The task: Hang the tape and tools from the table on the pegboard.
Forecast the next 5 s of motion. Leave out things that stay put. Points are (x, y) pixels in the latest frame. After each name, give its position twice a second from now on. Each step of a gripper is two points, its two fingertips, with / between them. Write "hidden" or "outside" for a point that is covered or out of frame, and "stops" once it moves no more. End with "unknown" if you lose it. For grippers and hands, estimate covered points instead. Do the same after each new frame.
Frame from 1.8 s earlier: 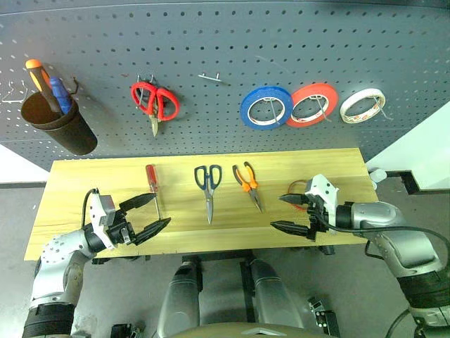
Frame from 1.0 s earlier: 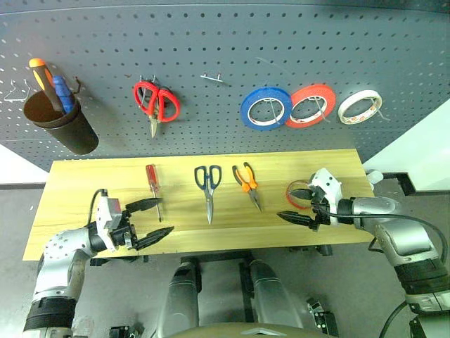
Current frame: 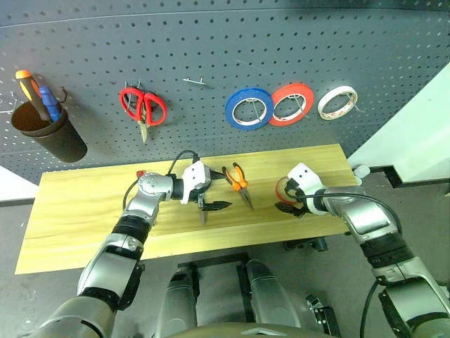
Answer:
thin red tape roll: (290, 191) (288, 190) (286, 188) (283, 192) (293, 169) (308, 131) (302, 122) (287, 126) (280, 125) (282, 125) (284, 125)
orange-handled pliers: (238, 184) (236, 183) (235, 182) (236, 181) (235, 183) (233, 188) (232, 192) (233, 193) (233, 193) stops
blue-handled scissors: (200, 192) (198, 190) (197, 189) (197, 188) (197, 190) (195, 196) (195, 200) (195, 201) (196, 201) (198, 201) (200, 201)
red-handled screwdriver: (146, 194) (143, 193) (141, 193) (141, 192) (142, 194) (142, 201) (142, 205) (143, 205) (143, 205) (146, 205) (149, 206)
left gripper: (227, 176)/(232, 204) (224, 181)/(230, 208) (222, 187)/(227, 213) (216, 188)/(221, 216) (205, 181)/(210, 211) (199, 158)/(206, 191) (196, 138)/(206, 171) (194, 126)/(207, 158) (195, 125)/(209, 156) (187, 150)/(201, 179) (179, 175)/(193, 203)
right gripper: (287, 187)/(275, 204) (282, 186)/(275, 201) (277, 185)/(274, 198) (274, 191)/(273, 201) (286, 176)/(283, 182) (297, 144)/(292, 148) (291, 135)/(286, 139) (280, 136)/(274, 141) (276, 134)/(261, 144) (265, 154)/(249, 168) (255, 174)/(237, 192)

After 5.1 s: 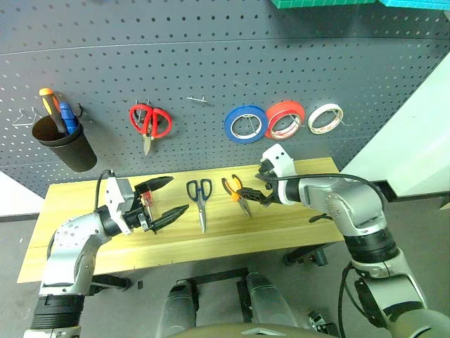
thin red tape roll: (285, 125) (292, 119) (307, 106) (308, 103) (309, 101) (308, 101) (309, 101) (302, 114) hidden (290, 137) (291, 138)
orange-handled pliers: (237, 194) (240, 191) (244, 182) (244, 180) (244, 179) (244, 178) (248, 181) (249, 161) (240, 123) (228, 77) (216, 45)
blue-handled scissors: (200, 201) (203, 197) (205, 187) (204, 185) (204, 184) (203, 185) (202, 185) (204, 193) (205, 202) (206, 208) (208, 208)
red-handled screwdriver: (149, 206) (152, 200) (150, 187) (148, 186) (147, 186) (146, 186) (146, 186) (149, 195) (153, 202) (157, 207) (159, 206)
left gripper: (174, 177)/(189, 206) (159, 182)/(175, 206) (166, 184)/(182, 207) (170, 178)/(186, 203) (173, 179)/(188, 204) (175, 182)/(189, 209) (181, 183)/(193, 212) (182, 164)/(193, 196) (166, 142)/(183, 178) (130, 105)/(156, 137) (107, 113)/(133, 137)
right gripper: (255, 175)/(236, 191) (243, 171)/(231, 190) (238, 163)/(233, 182) (234, 164)/(230, 180) (234, 167)/(231, 179) (237, 170)/(234, 180) (243, 177)/(238, 184) (247, 158)/(241, 166) (237, 123)/(232, 129) (225, 79)/(218, 83) (213, 45)/(204, 46)

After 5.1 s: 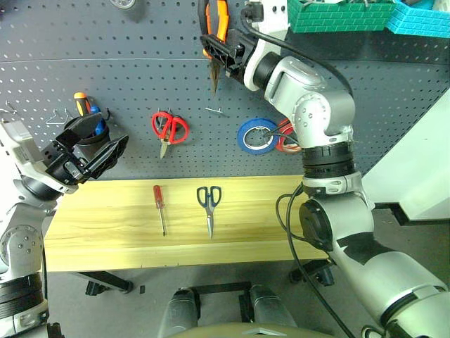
thin red tape roll: (292, 139) hidden (295, 139) hidden (290, 139) (289, 137) (297, 132) (311, 125) (307, 120) stops
orange-handled pliers: (214, 39) (210, 58) (214, 88) (210, 108) (208, 112) (205, 111) (207, 106) (215, 95) (210, 89) stops
blue-handled scissors: (209, 208) (209, 208) (208, 208) (209, 208) (208, 208) (206, 208) (209, 204) (213, 198) (210, 194) stops
red-handled screwdriver: (160, 206) (160, 206) (159, 206) (159, 206) (158, 207) (156, 208) (157, 204) (161, 195) stops
left gripper: (103, 114)/(129, 137) (98, 121)/(125, 142) (101, 125)/(126, 147) (106, 128)/(129, 149) (107, 132)/(131, 153) (118, 161)/(141, 180) (128, 193)/(152, 204) (150, 197)/(175, 206) (169, 197)/(199, 201) (188, 195)/(214, 198) (195, 197)/(217, 201)
right gripper: (211, 39)/(201, 38) (208, 61)/(197, 62) (214, 94)/(203, 95) (215, 91)/(197, 92) (243, 72)/(214, 79) (256, 144)/(237, 163) (247, 178)/(229, 194) (250, 179)/(234, 195) (258, 177)/(256, 208) (264, 171)/(265, 202) (272, 170)/(273, 200)

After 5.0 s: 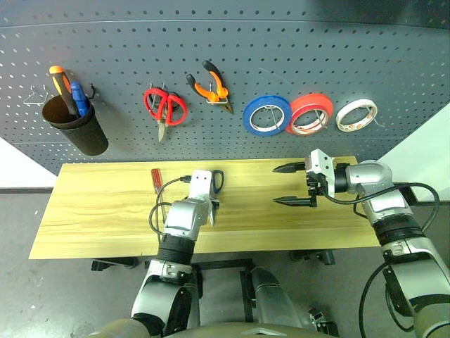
thin red tape roll: (309, 119) (303, 118) (297, 118) (295, 117) (296, 117) (297, 117) (297, 121) (294, 129) (294, 134) (293, 137) (292, 138)
orange-handled pliers: (212, 87) (205, 88) (199, 90) (197, 90) (198, 89) (199, 89) (202, 93) (204, 102) (207, 107) (210, 111) (209, 112)
blue-handled scissors: (211, 194) hidden hidden hidden hidden (185, 204) (172, 193) (142, 180) (141, 160) (149, 143) (167, 128)
red-handled screwdriver: (159, 192) (155, 194) (152, 196) (151, 197) (151, 196) (151, 195) (153, 197) (155, 202) (157, 205) stops
left gripper: (195, 197)/(217, 201) (196, 199)/(212, 201) (197, 201)/(207, 202) (194, 204)/(202, 205) (186, 210)/(192, 212) (177, 216)/(183, 219) (164, 209)/(170, 214) (140, 198)/(148, 203) (142, 177)/(150, 182) (151, 162)/(157, 166) (167, 147)/(173, 150)
right gripper: (272, 170)/(273, 200) (273, 170)/(273, 200) (273, 170)/(274, 200) (275, 170)/(275, 200) (276, 167)/(275, 197) (277, 163)/(276, 194) (274, 152)/(273, 185) (267, 140)/(269, 177) (266, 130)/(267, 168) (265, 119)/(264, 157) (267, 119)/(264, 156)

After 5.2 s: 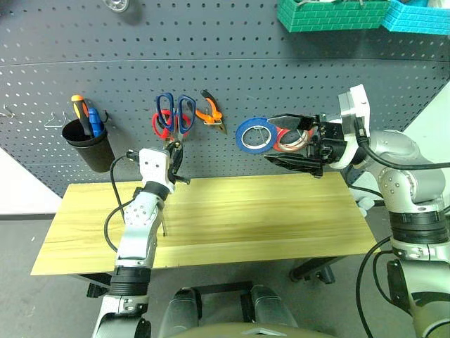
thin red tape roll: (291, 138) (291, 138) (291, 138) (291, 138) (293, 138) (298, 135) (308, 126) (315, 120) (319, 115) (316, 114) (312, 113)
orange-handled pliers: (209, 112) (208, 112) (209, 112) (209, 112) (209, 112) (212, 108) (215, 96) (218, 87) (218, 80) (214, 80) (210, 81)
blue-handled scissors: (176, 123) (171, 130) (169, 134) (167, 136) (167, 138) (169, 135) (171, 126) (172, 118) (170, 113) (165, 113) (160, 114)
red-handled screwdriver: (159, 207) (159, 207) (160, 207) (159, 207) (160, 207) (161, 204) (162, 195) (162, 190) (161, 186) (156, 195) (151, 205)
left gripper: (174, 142)/(181, 143) (167, 150)/(175, 151) (166, 154)/(173, 155) (158, 155)/(175, 158) (130, 169)/(164, 172) (114, 193)/(147, 194) (134, 193)/(162, 196) (145, 184)/(168, 186) (152, 173)/(170, 173) (150, 182)/(164, 182) (146, 193)/(157, 193)
right gripper: (267, 120)/(264, 156) (267, 124)/(264, 160) (266, 125)/(262, 160) (265, 128)/(261, 162) (262, 143)/(260, 175) (249, 163)/(248, 195) (228, 178)/(227, 207) (224, 181)/(222, 209) (222, 179)/(219, 207) (224, 175)/(221, 204) (226, 171)/(223, 199)

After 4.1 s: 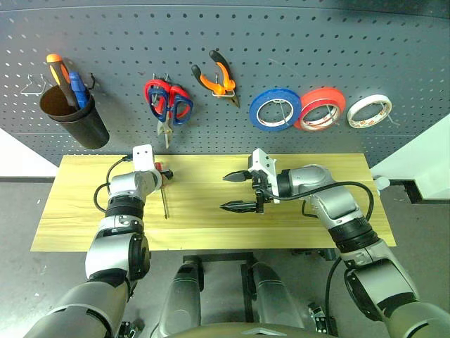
thin red tape roll: (319, 115) (315, 114) (312, 113) (308, 113) (308, 124) (301, 136) hidden hidden hidden hidden (303, 142)
orange-handled pliers: (218, 80) (213, 81) (209, 81) (205, 82) (213, 95) (216, 109) (238, 115) (247, 115) (244, 115) (233, 114) (219, 113)
blue-handled scissors: (169, 113) (164, 114) (158, 115) (155, 116) (167, 126) (175, 136) (197, 136) (204, 135) (201, 135) (193, 136) (179, 138)
red-handled screwdriver: (161, 186) (155, 197) (149, 208) (141, 219) (137, 209) (101, 162) (49, 68) (72, 60) (102, 67) (120, 113) (112, 125)
left gripper: (153, 173)/(169, 173) (149, 184)/(162, 184) (145, 195)/(155, 195) (139, 206)/(147, 207) (133, 197)/(146, 200) (95, 155)/(113, 160) (36, 63)/(61, 64) (60, 51)/(79, 52) (93, 58)/(108, 59) (103, 87)/(130, 86) (95, 123)/(134, 127)
right gripper: (222, 179)/(219, 207) (224, 174)/(222, 203) (227, 170)/(224, 198) (230, 166)/(227, 195) (242, 144)/(241, 175) (242, 130)/(243, 165) (236, 124)/(239, 160) (237, 125)/(238, 160) (243, 131)/(241, 165) (249, 134)/(246, 168) (260, 146)/(257, 178)

